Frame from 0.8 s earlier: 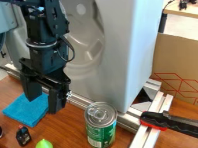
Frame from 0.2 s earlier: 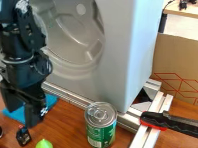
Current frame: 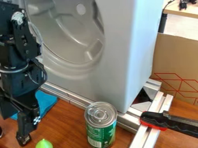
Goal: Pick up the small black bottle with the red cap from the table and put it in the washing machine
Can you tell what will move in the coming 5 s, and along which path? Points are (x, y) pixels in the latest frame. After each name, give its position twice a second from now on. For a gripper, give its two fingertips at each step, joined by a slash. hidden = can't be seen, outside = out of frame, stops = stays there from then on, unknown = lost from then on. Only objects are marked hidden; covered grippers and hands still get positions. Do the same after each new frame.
small black bottle with red cap: (24, 136) (24, 136) (24, 136) (24, 136) (24, 136) (24, 136) (24, 136) (24, 137) (24, 104) (25, 62) (34, 40)
black robot gripper: (7, 117)/(24, 135) (3, 119)/(13, 136) (0, 121)/(3, 137) (0, 124)/(10, 138) (4, 124)/(19, 136) (17, 126)/(31, 135) (14, 131)/(29, 140) (16, 138)/(27, 144) (16, 105)/(25, 111) (16, 64)/(26, 69) (25, 43)/(34, 47)

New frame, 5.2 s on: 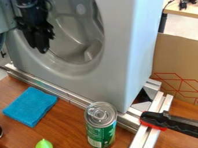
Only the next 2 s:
small black bottle with red cap: (41, 44) (58, 49) (69, 52) (71, 54) (71, 58)
black robot gripper: (33, 47)/(42, 50) (52, 51)/(60, 55) (63, 54)/(70, 57) (63, 55)/(72, 58) (59, 60)/(74, 64)

